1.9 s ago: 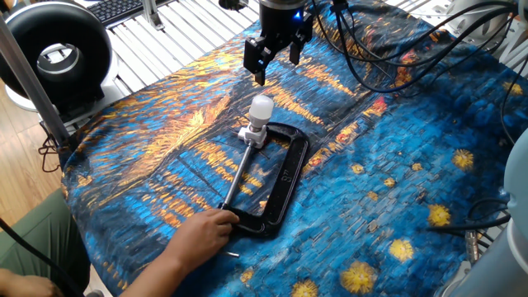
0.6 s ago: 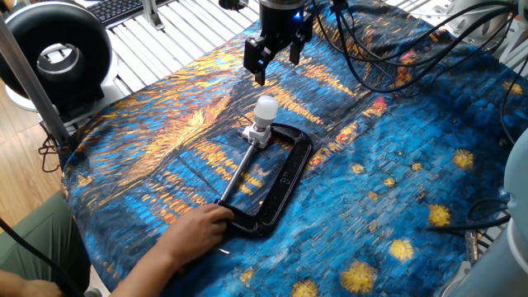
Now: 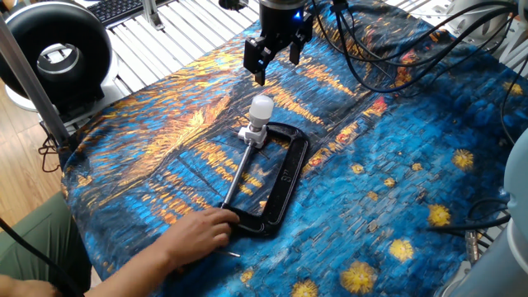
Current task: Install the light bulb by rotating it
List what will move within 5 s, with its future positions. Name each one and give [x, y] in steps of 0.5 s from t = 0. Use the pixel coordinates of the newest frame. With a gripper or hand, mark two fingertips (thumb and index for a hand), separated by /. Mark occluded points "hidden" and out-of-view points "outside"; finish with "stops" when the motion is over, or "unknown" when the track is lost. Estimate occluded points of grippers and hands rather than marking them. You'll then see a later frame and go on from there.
gripper: [261, 82]/[293, 65] [262, 82]/[293, 65] [261, 82]/[293, 65] [274, 78]/[274, 77] [271, 77]/[271, 77] [269, 78]/[272, 76] [272, 84]/[272, 84] [285, 89]/[286, 89] [300, 106]/[303, 105] [286, 99]/[297, 93] [285, 100]/[296, 94]

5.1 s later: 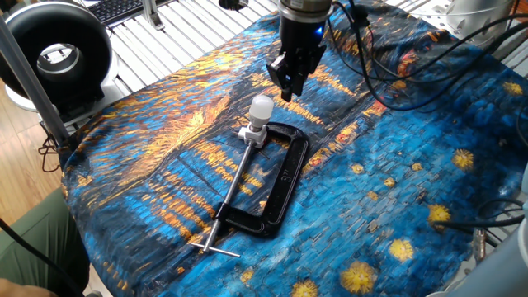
gripper: [284, 100]/[295, 94] [278, 98]/[289, 92] [266, 94]/[282, 86] [252, 93]/[268, 84] [245, 90]/[262, 80] [248, 88]/[263, 78] [256, 88]/[269, 75] [257, 88]/[269, 76] [248, 90]/[262, 81] [248, 96]/[262, 86] [255, 103]/[265, 92]

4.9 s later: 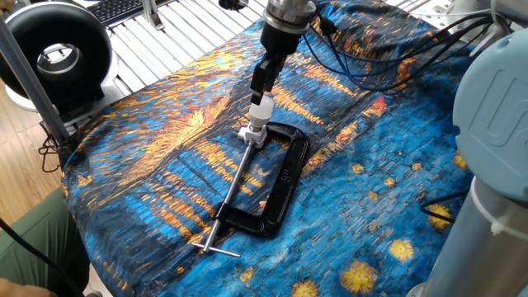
white light bulb: [261, 111] [261, 111] [261, 111] [261, 111] [261, 111] [260, 109] [259, 106] [259, 101] [260, 95] [270, 91] [276, 93]
white bulb socket: [253, 135] [253, 135] [253, 135] [253, 135] [253, 135] [254, 135] [255, 134] [262, 133] [271, 131] stops
human hand: outside outside outside outside outside outside [63, 271]/[78, 275] [107, 251]/[123, 252] [162, 225]/[181, 224] [169, 215]/[186, 213] [167, 214]/[185, 210]
gripper: [254, 102]/[265, 91] [257, 109]/[265, 97] [258, 113]/[265, 100] [259, 113]/[265, 100] [258, 112]/[264, 102] [260, 109]/[262, 105] [259, 104]/[260, 104] [257, 98]/[257, 98] [259, 92]/[259, 92] [270, 89]/[270, 88] [276, 90]/[276, 90]

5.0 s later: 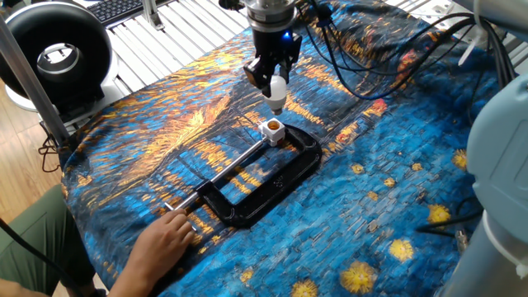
white light bulb: [276, 93] [274, 96] [273, 99] [275, 104] [276, 107] [277, 109] stops
gripper: [276, 91]/[276, 90] [273, 93]/[273, 92] [272, 97]/[273, 97] [275, 102]/[275, 102] [276, 105]/[277, 105] [278, 107]/[278, 107] [277, 108]/[277, 108] [276, 109]/[276, 109] stops

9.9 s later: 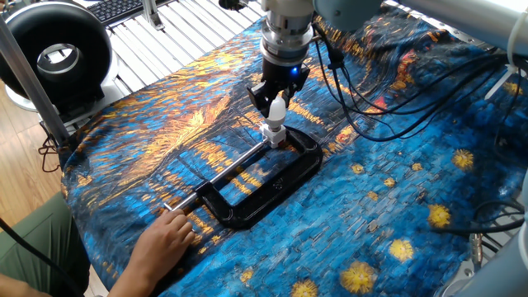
gripper: [277, 116]/[278, 116] [270, 121]/[282, 114] [268, 123]/[284, 114] [267, 124]/[285, 113] [269, 124]/[286, 112] [270, 124]/[287, 111] [271, 122]/[287, 108] [270, 120]/[286, 105] [269, 119]/[282, 104] [275, 114]/[284, 96] [288, 108]/[288, 87]

